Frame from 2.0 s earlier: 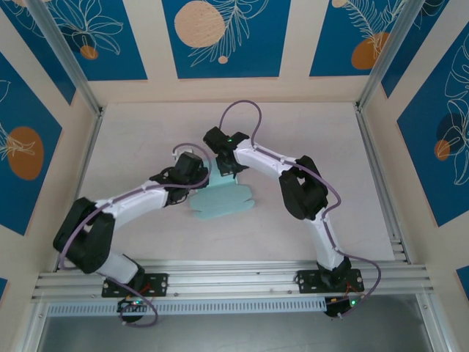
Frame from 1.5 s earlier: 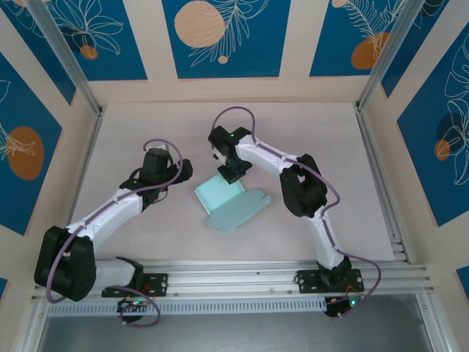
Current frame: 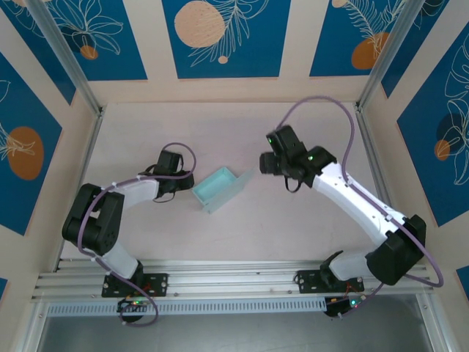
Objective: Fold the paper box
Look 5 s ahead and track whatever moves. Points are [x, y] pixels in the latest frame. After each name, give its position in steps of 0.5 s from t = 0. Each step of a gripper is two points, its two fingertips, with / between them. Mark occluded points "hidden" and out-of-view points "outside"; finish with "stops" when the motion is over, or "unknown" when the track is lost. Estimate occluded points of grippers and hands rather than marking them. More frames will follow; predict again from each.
light blue paper box: [221, 189] [230, 192] [237, 194] [234, 186] [231, 178] [229, 174] [225, 173] [222, 170] [222, 166] stops
robot's left gripper: [181, 181]/[190, 180] [192, 192]/[200, 191] [206, 201]/[213, 200] [210, 201]/[217, 200] [184, 188]/[194, 186] [190, 173]/[198, 172] [196, 176]/[203, 176] [201, 184]/[208, 183] [189, 176]/[198, 174] [193, 183]/[201, 181] [194, 180]/[202, 178]
robot's right gripper: [266, 162]/[282, 161] [261, 198]/[274, 201] [252, 191]/[263, 194] [240, 157]/[249, 160] [270, 163]/[280, 167] [264, 193]/[276, 197] [241, 193]/[254, 196] [238, 174]/[248, 176] stops

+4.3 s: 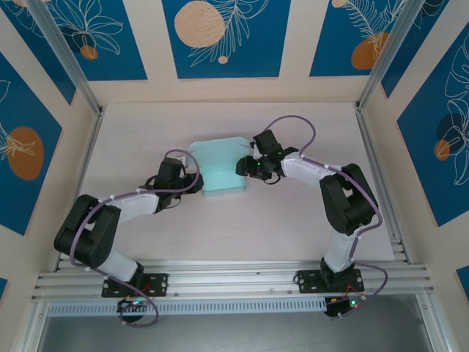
light blue paper box: [222, 166] [222, 166] [222, 166] [217, 167] [210, 167] [206, 166] stops
robot's left gripper: [191, 181]/[200, 179] [194, 182]/[202, 180] [195, 182]/[202, 180] [197, 185]/[201, 184] [190, 184]/[191, 184] [187, 180]/[188, 180] [183, 179]/[194, 181] [183, 165]/[199, 166] [157, 147]/[178, 154] [167, 154]/[184, 160] [173, 150]/[185, 155]
robot's right gripper: [239, 171]/[251, 173] [239, 171]/[250, 173] [238, 171]/[248, 173] [237, 172]/[248, 174] [232, 177]/[243, 178] [229, 181]/[240, 182] [229, 181]/[241, 181] [232, 170]/[244, 170] [235, 149]/[251, 145] [227, 152]/[241, 146] [223, 153]/[233, 148]

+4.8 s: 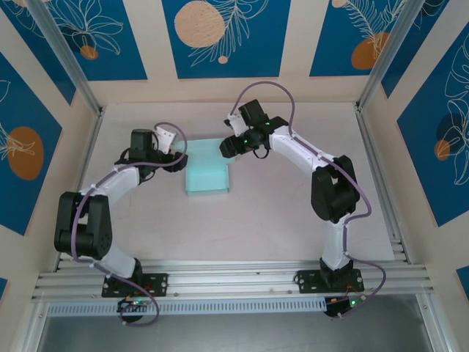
light blue paper box: [207, 166] [205, 165] [207, 163] [213, 159] [218, 155] [220, 154] [218, 164] [216, 165] [213, 167] stops
robot's left gripper: [171, 151]/[185, 157] [177, 151]/[183, 153] [184, 153]/[185, 154] [191, 153]/[191, 153] [199, 144]/[199, 144] [203, 148]/[203, 148] [202, 160]/[202, 160] [200, 169]/[201, 169] [193, 174]/[209, 174] [184, 182]/[207, 183] [178, 179]/[200, 181]
robot's right gripper: [223, 152]/[235, 146] [223, 153]/[230, 151] [225, 152]/[228, 151] [229, 147]/[231, 146] [234, 136]/[237, 135] [236, 141]/[239, 140] [235, 154]/[237, 153] [233, 163]/[236, 163] [230, 168]/[233, 167] stops

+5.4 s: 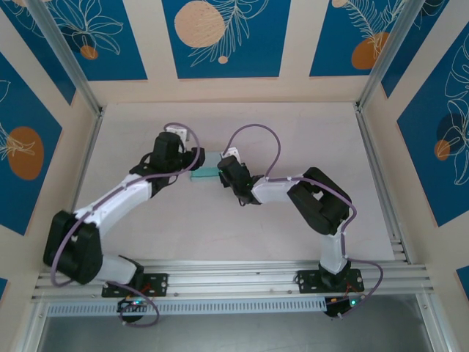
light blue paper box: [211, 166] [211, 166] [211, 167] [211, 168] [210, 168] [210, 168] [209, 169] [206, 167] [204, 166] [204, 163] [205, 155]
robot's left gripper: [186, 151]/[201, 152] [206, 159]/[214, 159] [209, 160]/[216, 160] [211, 161]/[216, 161] [207, 160]/[219, 159] [182, 167]/[200, 168] [174, 168]/[189, 168] [180, 164]/[190, 163] [183, 161]/[188, 160] [183, 161]/[188, 159] [183, 158]/[183, 158]
robot's right gripper: [229, 168]/[231, 167] [228, 169]/[231, 168] [221, 181]/[235, 174] [219, 179]/[234, 171] [233, 170]/[246, 169] [229, 174]/[243, 174] [225, 170]/[241, 171] [225, 166]/[240, 170] [221, 165]/[234, 172] [217, 162]/[226, 169] [214, 159]/[223, 167]

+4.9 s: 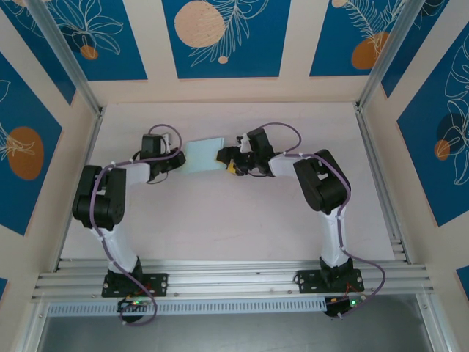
light blue paper box: [204, 155] [210, 154] [216, 153] [221, 154] [220, 160] [222, 165] [223, 172] [223, 179] [224, 187] stops
robot's left gripper: [183, 158]/[184, 158] [183, 158]/[184, 158] [174, 167]/[188, 162] [203, 157]/[220, 179] [209, 160]/[218, 179] [211, 168]/[215, 178] [213, 171]/[216, 181] [210, 187]/[212, 196] [216, 180]/[218, 195] [215, 175]/[218, 196] [200, 159]/[208, 180]
robot's right gripper: [215, 159]/[224, 166] [211, 157]/[220, 163] [216, 155]/[221, 160] [229, 154]/[233, 161] [229, 159]/[233, 167] [229, 163]/[235, 173] [246, 156]/[254, 167] [251, 165]/[264, 168] [244, 176]/[256, 174] [243, 170]/[256, 168] [248, 167]/[260, 163]

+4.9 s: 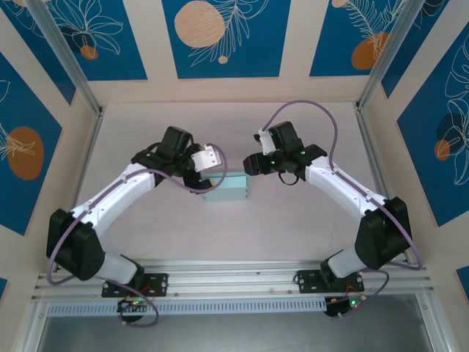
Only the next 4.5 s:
robot's left gripper: [205, 158]/[213, 183] [181, 174]/[195, 189] [175, 169]/[195, 184] [179, 173]/[196, 186] [187, 172]/[198, 182] [190, 172]/[198, 180] [194, 173]/[198, 177] [198, 172]/[199, 173] [189, 169]/[200, 173] [191, 169]/[196, 172]
robot's right gripper: [246, 166]/[259, 163] [256, 173]/[270, 170] [259, 177]/[272, 173] [258, 177]/[269, 174] [255, 181]/[264, 178] [250, 177]/[259, 174] [250, 174]/[251, 173] [248, 173]/[248, 173] stops

